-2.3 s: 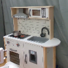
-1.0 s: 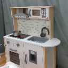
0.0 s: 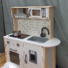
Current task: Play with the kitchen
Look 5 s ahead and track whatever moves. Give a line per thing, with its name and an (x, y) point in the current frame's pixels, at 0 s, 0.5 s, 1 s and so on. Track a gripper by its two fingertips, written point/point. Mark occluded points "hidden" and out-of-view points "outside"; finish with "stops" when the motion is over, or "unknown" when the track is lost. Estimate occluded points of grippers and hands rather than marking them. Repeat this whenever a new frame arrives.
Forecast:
white robot gripper: outside (0, 43)/(3, 50) (1, 41)/(5, 48) (2, 39)/(6, 45) (4, 39)/(8, 44) (3, 39)/(8, 44) (3, 40)/(8, 43) (3, 41)/(8, 43) (3, 43)/(8, 43) (3, 43)/(9, 44) (5, 43)/(10, 44)

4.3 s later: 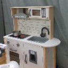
white robot gripper: (3, 43)/(8, 44) (4, 43)/(10, 44) (6, 42)/(10, 43) (7, 42)/(9, 43) (7, 42)/(9, 43) (7, 41)/(9, 43) (7, 41)/(9, 43) (7, 41)/(9, 43) stops

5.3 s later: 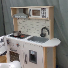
white robot gripper: (8, 41)/(8, 44) (7, 40)/(8, 45) (6, 40)/(8, 46) (6, 40)/(8, 46) (5, 41)/(9, 46) (5, 41)/(9, 46) (5, 42)/(10, 45) (5, 42)/(10, 45) (5, 43)/(11, 44) (5, 43)/(11, 44) (4, 42)/(9, 43)

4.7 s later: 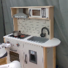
white robot gripper: (5, 43)/(11, 44) (3, 42)/(8, 43) (1, 41)/(6, 42) (0, 41)/(5, 42) (1, 39)/(5, 40) (2, 35)/(7, 37) (4, 32)/(8, 34) (6, 29)/(11, 31) (8, 26)/(13, 27) (10, 23)/(15, 24) (13, 20)/(18, 22)

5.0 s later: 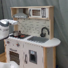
white robot gripper: (13, 20)/(18, 22) (17, 18)/(22, 19) (20, 16)/(25, 17) (23, 15)/(28, 16) (25, 16)/(30, 17) (27, 17)/(32, 17) (29, 15)/(34, 15) (29, 14)/(33, 15) (30, 14)/(32, 14) (29, 14)/(30, 14) (28, 14)/(29, 14)

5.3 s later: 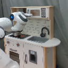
white robot gripper: (28, 14)/(29, 14) (27, 15)/(28, 15) (27, 14)/(29, 14) (26, 12)/(29, 12) (23, 7)/(29, 8) (16, 4)/(22, 5) (11, 3)/(18, 3) (10, 3)/(17, 4) (10, 4)/(16, 5) (10, 4)/(16, 6) (10, 4)/(17, 6)

